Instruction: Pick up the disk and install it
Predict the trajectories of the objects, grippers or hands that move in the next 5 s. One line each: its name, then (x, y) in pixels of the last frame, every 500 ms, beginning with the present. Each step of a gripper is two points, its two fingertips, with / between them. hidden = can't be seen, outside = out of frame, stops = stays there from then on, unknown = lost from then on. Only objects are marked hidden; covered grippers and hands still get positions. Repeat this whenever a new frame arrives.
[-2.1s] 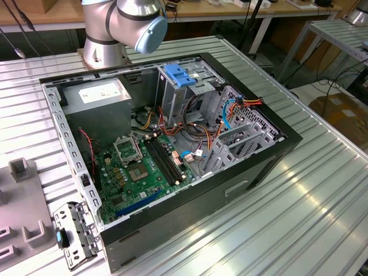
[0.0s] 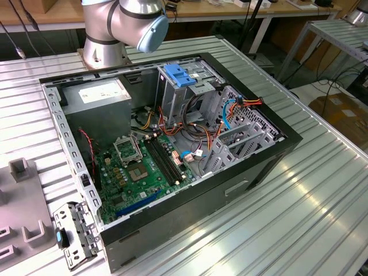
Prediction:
hard disk in blue caddy: hidden (1, 92) (2, 85) (3, 72) (4, 66) (5, 61) (8, 58) (16, 57) (24, 56) (31, 55) (38, 55)
gripper: outside outside outside outside outside outside outside outside outside outside (4, 28)/(7, 39)

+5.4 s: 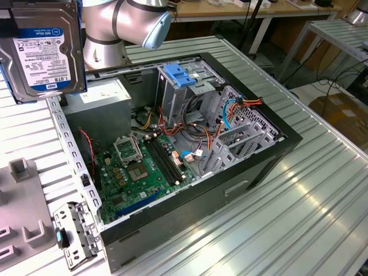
hard disk in blue caddy: (44, 54) (54, 53) (63, 52) (71, 51) (79, 50) (85, 50) (92, 51) (99, 50) (109, 49) (120, 48) (124, 48)
gripper: (13, 27)/(17, 39) (26, 27)/(30, 37) (36, 26)/(41, 36) (47, 25)/(52, 35) (57, 24)/(62, 34) (65, 25)/(71, 35) (70, 28)/(76, 38) (78, 28)/(84, 38) (90, 28)/(97, 38) (103, 27)/(110, 37) (107, 27)/(114, 36)

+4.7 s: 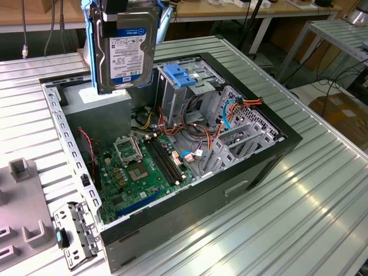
hard disk in blue caddy: (123, 48) (125, 48) (126, 48) (127, 48) (128, 49) (129, 50) (130, 52) (131, 53) (133, 56) (136, 59) (138, 63)
gripper: (106, 27)/(112, 36) (107, 27)/(114, 36) (108, 27)/(114, 36) (108, 28)/(115, 37) (108, 28)/(115, 37) (108, 28)/(115, 37) (109, 29)/(116, 38) (111, 31)/(118, 41) (114, 35)/(121, 45) (117, 39)/(124, 49) (119, 42)/(127, 52)

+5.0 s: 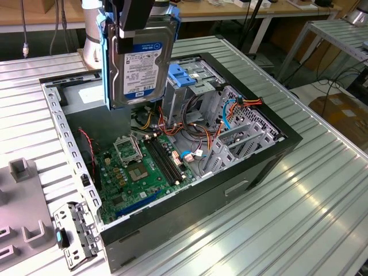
hard disk in blue caddy: (138, 63) (145, 72) (150, 79) (153, 81) (155, 84) (158, 86) (162, 88) (173, 86) (182, 84) (185, 83) (188, 83)
gripper: (119, 42)/(127, 52) (125, 50)/(133, 61) (133, 60)/(142, 72) (139, 68)/(148, 80) (139, 68)/(148, 81) (139, 68)/(148, 81) (146, 67)/(155, 79) (155, 65)/(165, 77) (165, 63)/(175, 75) (171, 62)/(182, 74) (172, 62)/(182, 74)

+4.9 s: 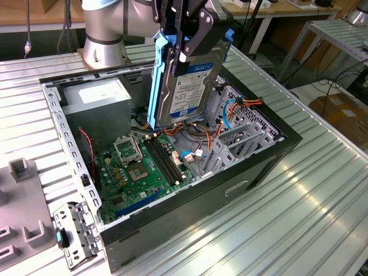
hard disk in blue caddy: (187, 83) (190, 82) (193, 81) (194, 81) (195, 81) (195, 82) (199, 82) (209, 84) (219, 86) (224, 87) (225, 87)
gripper: (172, 62)/(182, 74) (174, 62)/(184, 73) (178, 61)/(188, 72) (179, 61)/(189, 72) (180, 61)/(190, 72) (180, 61)/(190, 72) (184, 65)/(194, 77) (198, 69)/(209, 80) (208, 69)/(219, 80) (214, 69)/(225, 80) (214, 69)/(225, 80)

